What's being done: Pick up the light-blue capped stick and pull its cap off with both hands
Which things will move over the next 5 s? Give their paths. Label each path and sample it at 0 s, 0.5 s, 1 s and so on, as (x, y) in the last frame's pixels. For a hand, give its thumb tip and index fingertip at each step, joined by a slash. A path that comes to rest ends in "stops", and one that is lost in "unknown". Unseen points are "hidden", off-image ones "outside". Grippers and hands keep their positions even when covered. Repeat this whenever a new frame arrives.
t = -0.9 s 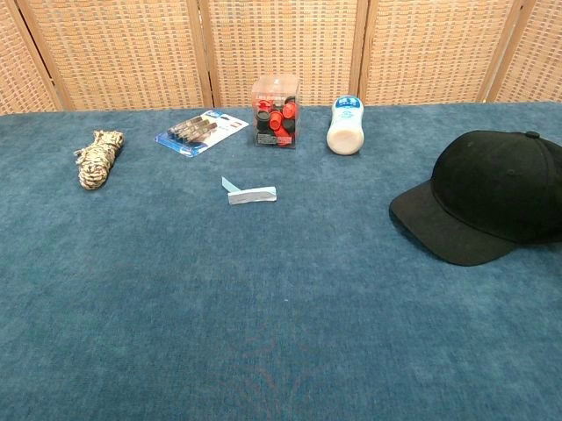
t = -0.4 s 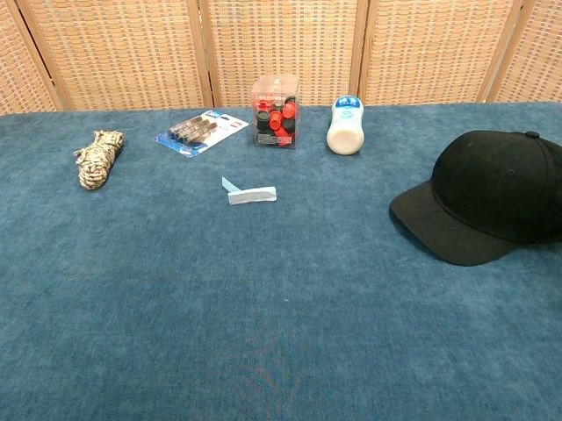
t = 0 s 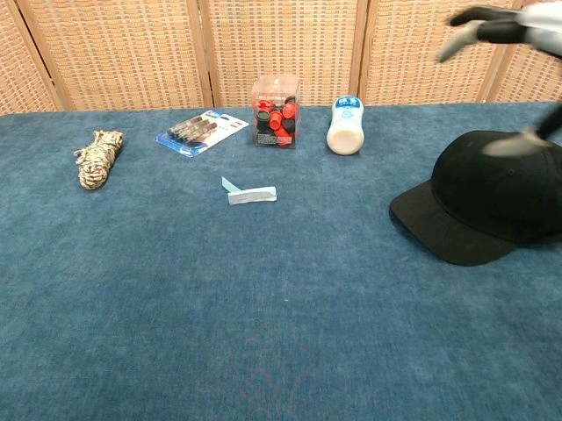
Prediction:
light-blue stick-shaped pad: (252, 196) (252, 196) (252, 196) (250, 195) (244, 195) (243, 195) (236, 177) (255, 160) (265, 156) (261, 162) (259, 164)
light-blue paper strip (cap): (234, 188) (234, 188) (234, 188) (233, 188) (229, 188) (225, 181) (217, 165) (232, 150) (240, 146) (235, 152) (232, 153)
left robot hand: outside outside outside outside outside outside outside (47, 139)/(79, 27) (131, 143)/(168, 64) (173, 153)/(203, 96) (207, 147)/(223, 116)
right robot hand: (485, 150)/(439, 60) (321, 158)/(303, 122) (281, 186)/(269, 157) (273, 193)/(267, 178) (259, 199)/(254, 186) (258, 197)/(257, 188) (251, 178)/(250, 169) (270, 160)/(268, 151) (280, 155)/(278, 147) (277, 161)/(274, 152) (274, 163)/(272, 154)

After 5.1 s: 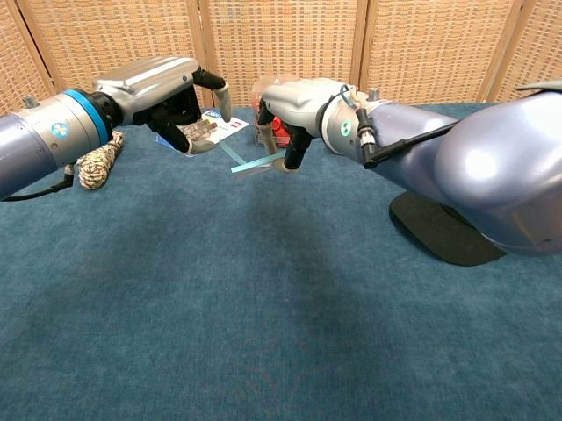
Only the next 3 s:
light-blue stick-shaped pad: (259, 164) (263, 161) (270, 154) (274, 150) (299, 150) (316, 189) (316, 189)
light-blue paper strip (cap): (232, 153) (236, 150) (241, 147) (246, 145) (151, 153) (141, 188) (141, 197)
left robot hand: (214, 145)/(227, 120) (222, 151)/(234, 133) (231, 148)/(235, 140) (236, 144)/(239, 139) (140, 151)/(142, 145) (78, 159)/(98, 80) outside
right robot hand: (273, 163)/(272, 154) (277, 160)/(276, 151) (285, 154)/(284, 145) (290, 150)/(289, 142) (315, 149)/(313, 140) (334, 169)/(303, 90) (428, 133)/(388, 33)

